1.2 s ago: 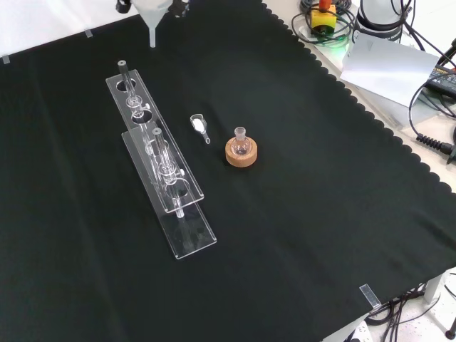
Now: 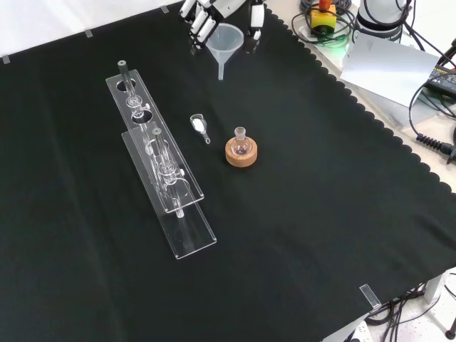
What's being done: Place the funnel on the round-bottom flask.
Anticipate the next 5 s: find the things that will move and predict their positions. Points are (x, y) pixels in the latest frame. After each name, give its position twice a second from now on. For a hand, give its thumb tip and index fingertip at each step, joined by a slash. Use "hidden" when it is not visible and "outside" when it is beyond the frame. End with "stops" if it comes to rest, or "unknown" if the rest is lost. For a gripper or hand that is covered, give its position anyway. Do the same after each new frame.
translucent plastic funnel: (224, 44) (227, 56) (231, 68) (234, 76) (236, 84) (238, 92) (239, 97) (239, 100) (239, 102) (240, 105) (241, 109)
white five-fingered robot hand: (249, 48)/(195, 51) (252, 59)/(199, 63) (255, 70)/(203, 76) (259, 78)/(207, 86) (260, 85)/(209, 94) (261, 92)/(211, 102) (262, 97)/(213, 107) (263, 99)/(213, 110) (263, 100)/(214, 113) (264, 104)/(215, 117) (264, 107)/(215, 120)

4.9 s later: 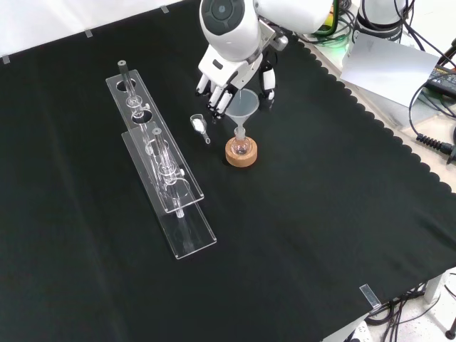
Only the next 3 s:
translucent plastic funnel: (241, 108) (242, 111) (242, 112) (242, 113) (235, 118) stops
white five-fingered robot hand: (264, 106)/(215, 120) (265, 109)/(217, 123) (264, 110)/(217, 124) (264, 110)/(216, 125) (263, 108)/(209, 126) (269, 102)/(211, 122) (270, 87)/(217, 98)

